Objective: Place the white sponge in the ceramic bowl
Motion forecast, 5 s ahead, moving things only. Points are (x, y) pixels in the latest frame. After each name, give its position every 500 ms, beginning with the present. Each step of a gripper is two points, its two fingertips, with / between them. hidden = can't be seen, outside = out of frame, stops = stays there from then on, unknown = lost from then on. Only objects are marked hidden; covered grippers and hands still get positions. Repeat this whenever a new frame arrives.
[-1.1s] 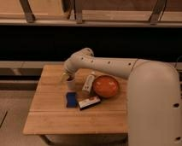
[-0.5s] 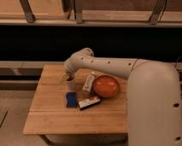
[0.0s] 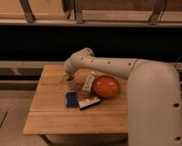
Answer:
robot's right gripper: (59, 81)/(63, 65) (59, 81)/(63, 65) (60, 82)/(65, 65) (64, 82)/(69, 64) (62, 97)/(70, 78) (61, 96)/(70, 78) (63, 102)/(75, 87) (67, 108)/(81, 95) (68, 109)/(82, 97) (70, 106)/(84, 97) (69, 105)/(84, 97)

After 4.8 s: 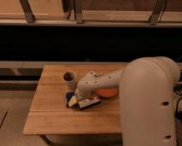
blue and white sponge: (72, 100) (72, 100) (72, 100) (72, 100) (73, 99) (74, 97) (78, 90) (90, 83) (107, 78) (111, 77) (110, 78)
black and white eraser: (90, 103) (90, 103) (90, 103) (90, 103) (90, 103) (92, 102) stops
robot's right gripper: (70, 105)/(85, 97) (67, 105)/(82, 97) (64, 108)/(78, 99) (64, 106)/(72, 100) (68, 101)/(68, 100) (70, 99)/(71, 98) (71, 90)/(72, 90) (87, 79)/(88, 78) (105, 75)/(106, 75) (105, 75)/(107, 74) (105, 76)/(106, 76)

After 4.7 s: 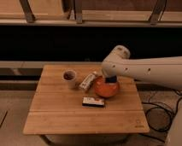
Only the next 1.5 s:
blue and white sponge: (111, 77) (110, 79) (109, 81) (108, 83)
robot's right gripper: (105, 75)/(107, 74) (104, 77)/(105, 77) (103, 80)/(104, 80) (98, 82)/(108, 78)

